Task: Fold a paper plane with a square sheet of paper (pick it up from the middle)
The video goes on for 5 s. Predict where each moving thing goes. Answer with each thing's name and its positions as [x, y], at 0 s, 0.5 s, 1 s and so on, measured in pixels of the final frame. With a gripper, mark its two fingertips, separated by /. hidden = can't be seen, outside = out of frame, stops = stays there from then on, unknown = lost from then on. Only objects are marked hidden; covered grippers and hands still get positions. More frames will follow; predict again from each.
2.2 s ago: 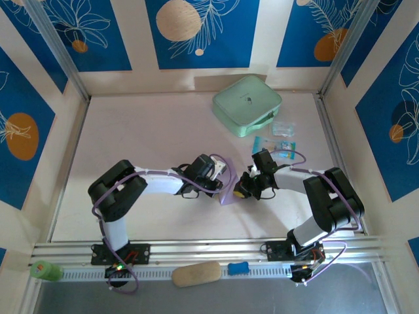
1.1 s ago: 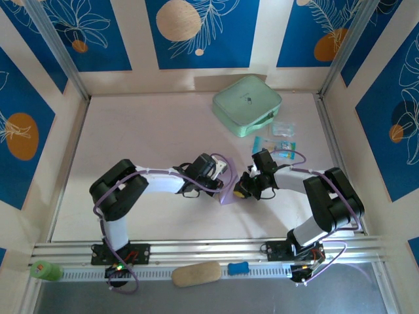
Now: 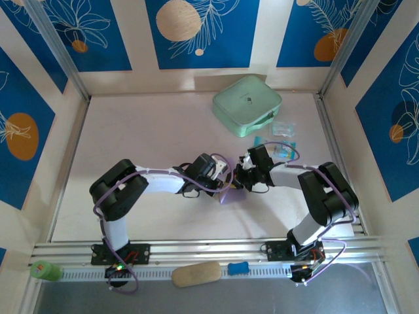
robot's left gripper: [220, 187]/[220, 187] [220, 187]/[220, 187] [220, 187]/[220, 187] [220, 187]/[220, 187] [220, 187]/[220, 187] [220, 187]/[220, 187] [216, 184]/[221, 187] [226, 180]/[227, 180] [228, 192]/[228, 192] [228, 195]/[228, 195] [224, 197]/[225, 197]
robot's right gripper: [226, 182]/[226, 182] [229, 186]/[229, 186] [232, 182]/[232, 182] [235, 177]/[235, 177] [237, 179]/[237, 179] [228, 182]/[228, 182] stops

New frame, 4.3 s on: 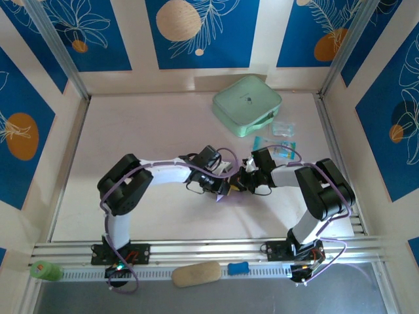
robot's left gripper: [228, 194]/[228, 194] [226, 196]/[226, 196] [223, 199]/[223, 199] [215, 204]/[215, 205] [225, 191]/[226, 191] [224, 195]/[224, 195] stops
robot's right gripper: [230, 185]/[230, 185] [230, 185]/[230, 185] [230, 185]/[230, 185] [230, 185]/[230, 185] [230, 185]/[230, 185] [231, 184]/[231, 184] [230, 186]/[230, 186] [240, 179]/[240, 179] [232, 183]/[232, 183] [239, 179]/[239, 179] [231, 185]/[231, 185]

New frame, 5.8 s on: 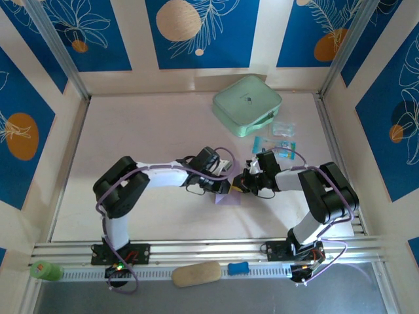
robot's left gripper: [229, 192]/[229, 192] [225, 196]/[225, 196] [218, 202]/[218, 202] [215, 203]/[215, 203] [220, 196]/[220, 196] [220, 196]/[220, 196] [220, 195]/[220, 195] [221, 195]/[221, 195] [221, 195]/[221, 195] [223, 190]/[224, 190] [221, 190]/[222, 191]
robot's right gripper: [232, 185]/[232, 185] [232, 185]/[232, 185] [232, 185]/[232, 185] [232, 185]/[232, 185] [232, 184]/[232, 184] [226, 190]/[226, 190] [231, 187]/[231, 187] [237, 183]/[237, 183] [246, 176]/[246, 176] [241, 192]/[241, 192] [236, 196]/[239, 198]

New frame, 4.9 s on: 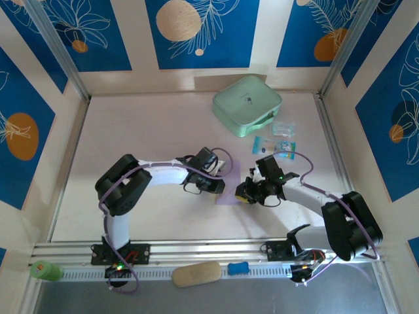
purple paper sheet: [228, 183] [228, 183] [228, 183] [228, 183] [228, 183] [228, 183] [228, 183] [229, 184] [234, 185] [240, 184] [239, 186]
robot's left gripper: [221, 190]/[222, 191] [221, 191]/[222, 191] [221, 191]/[222, 191] [221, 191]/[222, 191] [221, 191]/[222, 191] [221, 191]/[222, 191] [220, 191]/[221, 191] [217, 190]/[220, 190] [217, 188]/[220, 189] [206, 178]/[210, 179] [180, 174]/[189, 174]
robot's right gripper: [236, 195]/[239, 197] [237, 198]/[242, 201] [234, 196]/[240, 200] [231, 185]/[238, 190] [233, 181]/[239, 186] [235, 181]/[238, 184] [236, 182]/[236, 183] [239, 183]/[239, 184] [246, 183]/[247, 183] [246, 177]/[246, 177] [247, 182]/[247, 182]

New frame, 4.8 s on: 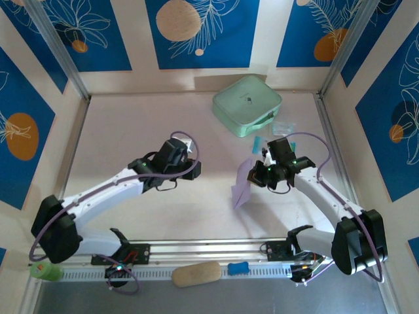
purple paper sheet: [244, 183] [231, 190] [228, 188] [224, 185] [216, 185] [211, 185] stops
robot's left gripper: [191, 167]/[198, 167] [170, 178]/[182, 179] [158, 175]/[176, 176] [140, 182]/[163, 177] [140, 186]/[162, 179] [174, 189]/[182, 186] [187, 185]/[193, 182] [195, 184]/[201, 181] [197, 188]/[203, 185] stops
robot's right gripper: [249, 180]/[249, 180] [239, 186]/[239, 186] [239, 174]/[239, 174] [232, 171]/[232, 171] [194, 183]/[201, 181] [219, 181]/[222, 182] [220, 183]/[221, 184] [222, 186]/[223, 187] stops

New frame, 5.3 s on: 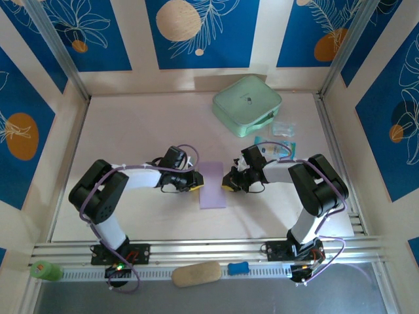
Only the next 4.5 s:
robot's right gripper: [222, 186]/[223, 187] [223, 188]/[226, 190] [212, 188]/[221, 186] [201, 206]/[207, 196] [203, 205]/[209, 194] [206, 203]/[211, 194] [206, 200]/[210, 194] [206, 200]/[210, 194] [207, 198]/[209, 195] [208, 197]/[208, 197]

